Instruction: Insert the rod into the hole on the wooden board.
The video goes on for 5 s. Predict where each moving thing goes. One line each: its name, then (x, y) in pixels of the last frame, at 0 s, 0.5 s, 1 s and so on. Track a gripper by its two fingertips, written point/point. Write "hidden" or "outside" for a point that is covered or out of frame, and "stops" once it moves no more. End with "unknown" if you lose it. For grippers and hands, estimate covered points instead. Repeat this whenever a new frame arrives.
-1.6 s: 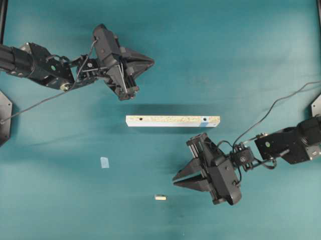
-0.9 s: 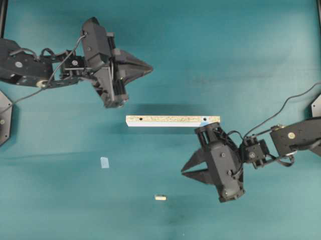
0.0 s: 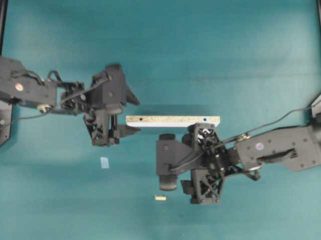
robot's left gripper: (140, 100)/(141, 133) (144, 104)/(145, 136) stops
robot's right gripper: (174, 185)/(177, 154) (160, 190)/(164, 159) (157, 195)/(161, 166) (151, 205)/(154, 176) (150, 210)/(152, 181) (150, 206)/(152, 186) (148, 206)/(149, 187) (148, 204)/(149, 190) (147, 205)/(148, 191) (149, 203)/(150, 190) (151, 202)/(152, 189)

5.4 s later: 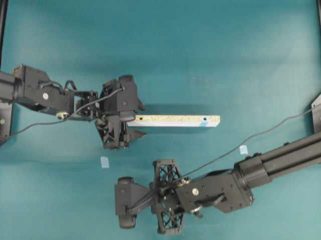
short wooden rod: hidden hidden hidden hidden hidden (175, 142) (179, 133) (182, 129) (200, 105) (203, 108) (201, 110)
robot's left gripper: (145, 105)/(146, 137) (145, 105)/(146, 137) (145, 105)/(146, 137) (143, 106)/(145, 137) (143, 109)/(144, 136) (146, 113)/(146, 130) (142, 116)/(142, 128) (142, 116)/(142, 126) (140, 116)/(139, 127) stops
robot's right gripper: (154, 197)/(154, 194) (152, 196)/(152, 192) (139, 174)/(139, 170) (143, 166)/(144, 162) (159, 157)/(159, 153) (174, 142)/(173, 138) (176, 135)/(176, 132) (182, 130)/(182, 127) (203, 105)/(202, 102) (205, 109)/(205, 106) (203, 111)/(203, 108)

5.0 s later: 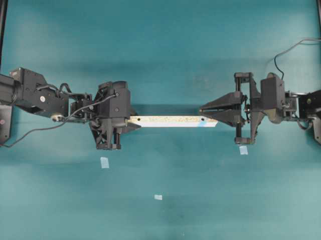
short wooden rod: (201, 110) (199, 114) (197, 116) (196, 116) (198, 117) (198, 117) (203, 117) stops
robot's right gripper: (203, 112)/(203, 109) (201, 115)/(201, 112) (198, 117)/(198, 114) (197, 117)/(197, 114) (200, 117)/(200, 114) (200, 118)/(200, 115) (205, 117)/(205, 114) (206, 119)/(207, 116) (209, 121)/(209, 118) (208, 123)/(208, 117) (205, 129)/(207, 110)

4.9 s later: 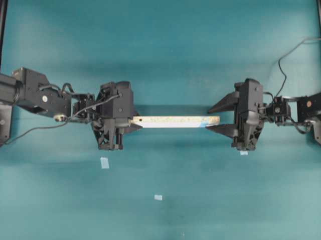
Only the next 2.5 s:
robot's left gripper: (141, 117)/(141, 127) (141, 117)/(141, 127) (141, 117)/(140, 127) (139, 109)/(138, 137) (143, 106)/(142, 135) (142, 97)/(142, 128)
robot's right gripper: (205, 129)/(207, 110) (204, 121)/(205, 100) (207, 114)/(209, 93) (207, 114)/(209, 93) (209, 112)/(211, 90) (228, 111)/(229, 90)

